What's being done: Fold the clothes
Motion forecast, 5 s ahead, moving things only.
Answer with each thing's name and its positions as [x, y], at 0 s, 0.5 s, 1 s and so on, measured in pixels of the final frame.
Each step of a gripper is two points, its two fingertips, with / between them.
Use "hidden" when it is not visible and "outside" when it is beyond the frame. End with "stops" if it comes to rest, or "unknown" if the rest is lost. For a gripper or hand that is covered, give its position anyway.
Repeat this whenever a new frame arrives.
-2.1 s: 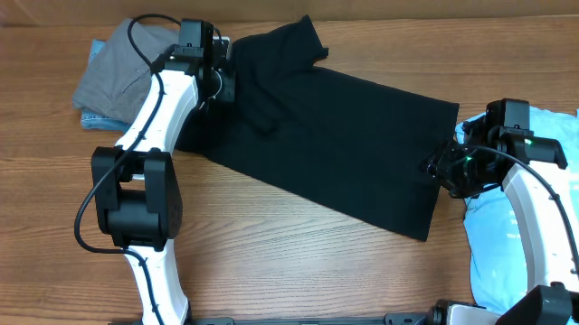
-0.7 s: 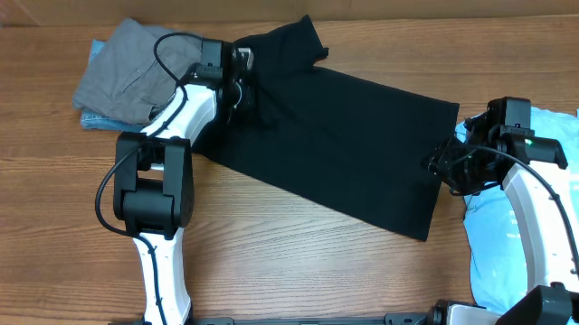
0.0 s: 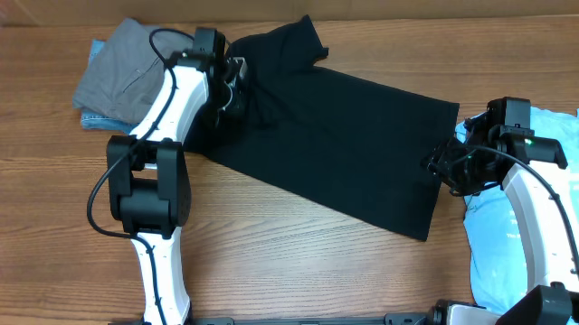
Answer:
black t-shirt: [324, 131] [327, 127] [327, 127] [327, 127] [327, 127] [327, 127] [327, 127] [334, 137] [339, 144] stops
robot's left gripper: [241, 114]/[241, 114] [246, 105]/[246, 105] [258, 81]/[259, 81] [261, 115]/[261, 115] [261, 97]/[261, 97] [247, 94]/[253, 94] [191, 102]/[199, 101] [173, 100]/[184, 99] [180, 116]/[196, 116] [221, 127]/[226, 127] [226, 130]/[235, 131]
robot's right gripper: [421, 164]/[438, 176] [422, 162]/[439, 173] [422, 162]/[439, 173] [422, 162]/[439, 174] [422, 162]/[439, 174] [424, 173]/[445, 188] [406, 219]/[425, 236] [417, 244]/[417, 244] [445, 245]/[447, 248] [440, 238]/[455, 254] [440, 238]/[455, 254]

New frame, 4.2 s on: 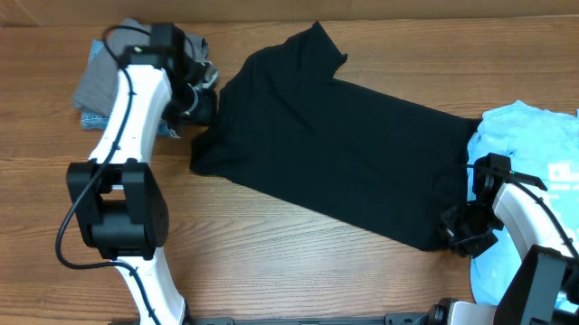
black t-shirt: [340, 144] [340, 144] [340, 144] [340, 144] [336, 147] [332, 150] [327, 153] [318, 156] [309, 160] [307, 166] [315, 176]
robot's left gripper: [199, 120]/[218, 121] [225, 124]/[227, 124] [234, 132]/[234, 132] [227, 111]/[245, 113] [196, 137]/[213, 136] [201, 141]/[202, 141] [193, 177]/[193, 177] [161, 191]/[169, 189] [156, 180]/[172, 174] [136, 131]/[158, 124] [134, 130]/[157, 124]
robot's right gripper: [443, 241]/[452, 251] [440, 238]/[455, 254] [440, 237]/[455, 253] [439, 236]/[456, 254] [439, 236]/[457, 254] [437, 237]/[456, 255] [434, 237]/[453, 255] [441, 214]/[461, 233] [447, 189]/[469, 211] [423, 240]/[442, 261] [436, 271]/[436, 271]

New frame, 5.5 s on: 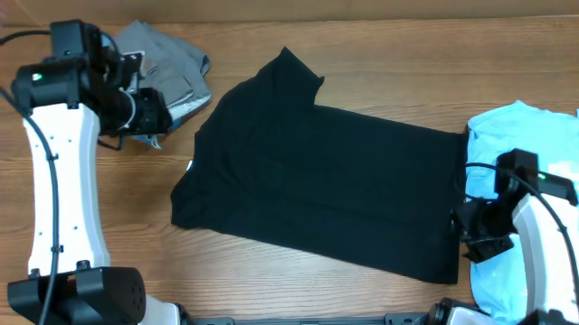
robot's left gripper: [148, 121]/[172, 118] [215, 67]/[241, 75] [250, 62]/[272, 68] [262, 71]/[276, 75] [266, 77]/[266, 77] [258, 57]/[258, 57] [250, 67]/[250, 67] [241, 69]/[241, 69] [241, 69]/[241, 69] [240, 68]/[242, 68] [233, 66]/[253, 69]
robot's right gripper: [451, 228]/[466, 253] [443, 162]/[462, 183] [436, 164]/[456, 183] [437, 166]/[457, 185] [450, 138]/[470, 153] [450, 122]/[467, 137] [447, 133]/[463, 147] [435, 124]/[452, 137] [441, 127]/[445, 130] [462, 108]/[462, 108] [459, 136]/[459, 137]

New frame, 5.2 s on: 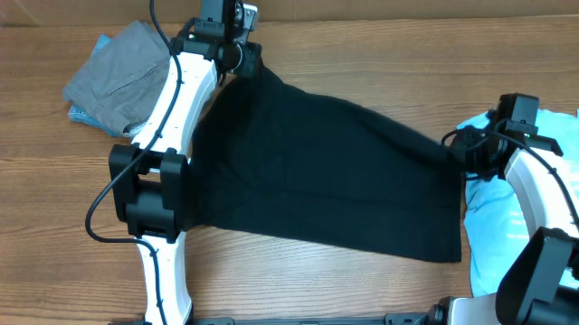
black t-shirt: [315, 171] [312, 173] [311, 175] [312, 178] [312, 181] stops
robot's left gripper: [234, 53]/[256, 57] [246, 55]/[267, 60] [264, 65]/[264, 65] [235, 91]/[235, 91] [223, 120]/[236, 119] [228, 99]/[241, 99] [233, 92]/[248, 94] [229, 91]/[243, 93] [237, 100]/[237, 100] [222, 100]/[222, 100] [219, 116]/[219, 116]
robot's right gripper: [454, 155]/[454, 155] [455, 167]/[455, 167] [456, 164]/[456, 164] [456, 169]/[456, 169] [457, 170]/[457, 171] [457, 171]/[457, 171] [457, 171]/[457, 171] [457, 171]/[457, 171] [457, 170]/[457, 170] [457, 168]/[458, 168] [455, 178]/[456, 178]

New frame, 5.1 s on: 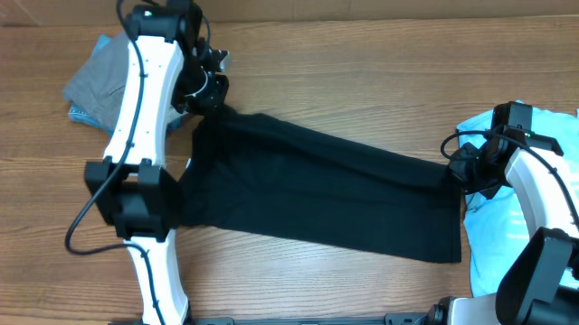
black t-shirt: [313, 185] [313, 191] [314, 197] [314, 201] [312, 202] [311, 202] [285, 198] [274, 197] [276, 197] [285, 195] [296, 193]
robot's left gripper: [215, 115]/[215, 115] [211, 144]/[212, 144] [205, 178]/[205, 179] [196, 191]/[205, 192] [199, 185]/[208, 185] [237, 167]/[238, 167] [189, 181]/[189, 181] [188, 181]/[190, 180] [179, 147]/[183, 146] [165, 131]/[172, 130] [165, 134]/[171, 133]
robot's right gripper: [455, 179]/[455, 179] [453, 197]/[454, 198] [465, 216]/[465, 216] [460, 217]/[475, 227] [454, 200]/[469, 211] [455, 180]/[477, 197] [443, 191]/[466, 209] [409, 214]/[428, 231] [404, 223]/[405, 224] [469, 181]/[470, 181] [371, 171]/[372, 171]

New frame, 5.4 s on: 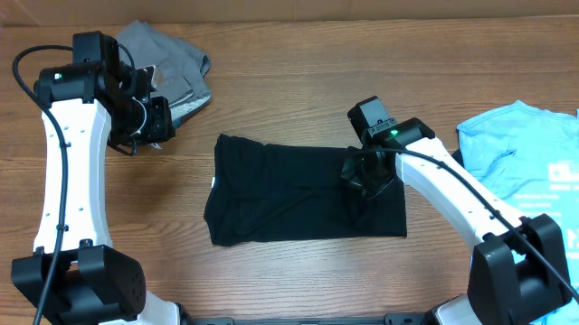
robot's left gripper: [165, 135]/[172, 133] [162, 135]/[173, 133] [180, 161]/[201, 158] [213, 184]/[234, 184] [226, 187]/[240, 187] [228, 203]/[228, 203] [224, 143]/[224, 143] [319, 168]/[321, 169] [315, 188]/[331, 195] [258, 141]/[288, 147] [274, 167]/[297, 168]
robot's right gripper: [348, 182]/[357, 185] [344, 183]/[364, 189] [351, 188]/[362, 191] [351, 191]/[362, 194] [351, 191]/[362, 194] [356, 195]/[365, 198] [387, 177]/[396, 181] [396, 175]/[406, 179] [390, 173]/[412, 183] [359, 176]/[368, 179] [337, 199]/[342, 200]

